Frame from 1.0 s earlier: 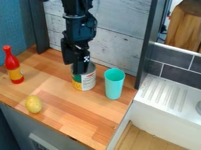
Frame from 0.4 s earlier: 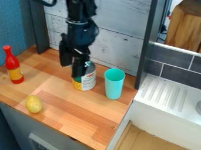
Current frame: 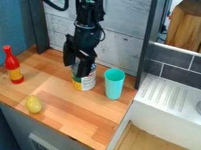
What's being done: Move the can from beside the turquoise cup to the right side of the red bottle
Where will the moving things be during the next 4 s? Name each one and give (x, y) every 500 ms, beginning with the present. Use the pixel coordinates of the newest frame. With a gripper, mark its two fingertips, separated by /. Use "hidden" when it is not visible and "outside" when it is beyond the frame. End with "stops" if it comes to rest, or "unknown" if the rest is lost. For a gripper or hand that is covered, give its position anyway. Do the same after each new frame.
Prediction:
corn can: (84, 76) (84, 76) (84, 76) (84, 75) (74, 71) (55, 65) (47, 62) (41, 60) (37, 59)
black robot gripper: (68, 65)/(80, 77) (68, 65)/(81, 77) (71, 66)/(85, 78) (74, 67)/(89, 79) (63, 64)/(79, 74) (43, 60)/(59, 69) (36, 56)/(53, 64) (32, 51)/(50, 59) (30, 49)/(48, 56)

